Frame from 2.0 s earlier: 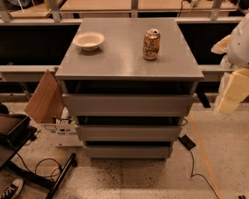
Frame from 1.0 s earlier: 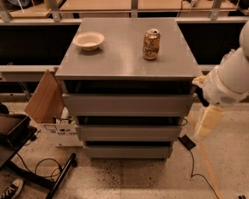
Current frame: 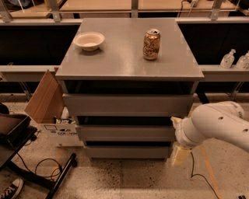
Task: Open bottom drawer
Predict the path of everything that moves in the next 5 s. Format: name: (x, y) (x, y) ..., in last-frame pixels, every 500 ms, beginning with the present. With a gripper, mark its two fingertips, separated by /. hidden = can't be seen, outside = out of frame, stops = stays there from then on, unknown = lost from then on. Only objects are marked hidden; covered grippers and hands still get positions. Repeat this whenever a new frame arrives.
robot gripper with yellow fingers: (172, 118)/(174, 164) (170, 116)/(171, 162) (166, 119)/(166, 166) (159, 126)/(158, 167) (151, 133)/(149, 168) (153, 137)/(153, 172) (155, 148)/(156, 185) (152, 148)/(154, 185) (149, 148)/(151, 184) (146, 147)/(146, 182) (144, 145)/(144, 177)

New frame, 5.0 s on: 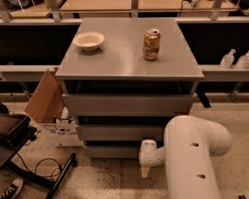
robot gripper with yellow fingers: (144, 145)/(144, 177) (142, 143)/(142, 173) (140, 141)/(139, 168) (142, 144)/(142, 160) (143, 145)/(143, 161) (143, 144)/(143, 169) (141, 144)/(140, 173) (140, 144)/(140, 173) (139, 144)/(138, 171) (138, 145)/(137, 166) (137, 147)/(137, 158)

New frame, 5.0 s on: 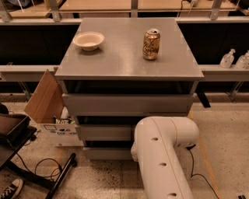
gray cabinet drawer: (127, 152) (127, 153) (127, 154) (127, 155) (127, 158) (127, 159) stops
robot gripper with yellow fingers: (137, 147)/(137, 158) (137, 151)/(137, 157) (137, 153)/(137, 159) (138, 155)/(138, 162) (139, 160)/(139, 166) (141, 162)/(141, 169) (142, 164)/(142, 170) (142, 163)/(142, 171) (142, 159)/(143, 179) (143, 156)/(144, 188) (144, 162)/(145, 192)

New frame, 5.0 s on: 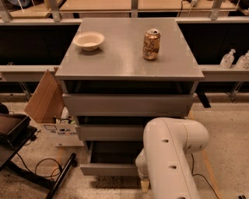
gray cabinet drawer: (127, 160) (127, 161) (127, 166) stops
robot gripper with yellow fingers: (144, 162)/(145, 192) (144, 168)/(145, 188) (146, 176)/(146, 187) (146, 177)/(147, 187) (146, 177)/(146, 187) (146, 176)/(147, 188) (147, 174)/(148, 193) (149, 170)/(151, 192) (151, 171)/(152, 180) (154, 165)/(154, 170) (155, 162)/(155, 167)

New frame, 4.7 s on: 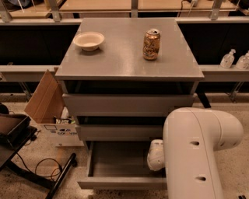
gray cabinet drawer: (127, 166) (127, 166) (127, 167) (127, 168) (128, 169) (128, 171) (128, 172) (128, 173) (128, 174) stops
robot gripper with yellow fingers: (154, 162)/(155, 168) (155, 162)/(156, 166) (156, 166)/(157, 170) (157, 172)/(158, 177) (158, 179)/(159, 183) (159, 184)/(160, 189) (160, 187)/(160, 192) (160, 189)/(160, 193) (160, 191)/(160, 195) (159, 193)/(160, 197) (159, 194)/(160, 197)

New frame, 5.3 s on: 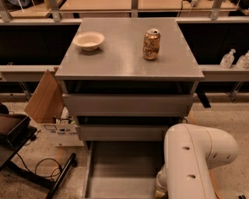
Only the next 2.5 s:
robot gripper with yellow fingers: (159, 194)/(160, 197) (162, 189)/(162, 193) (165, 184)/(165, 189) (171, 181)/(172, 187) (184, 182)/(185, 191) (196, 183)/(198, 196)

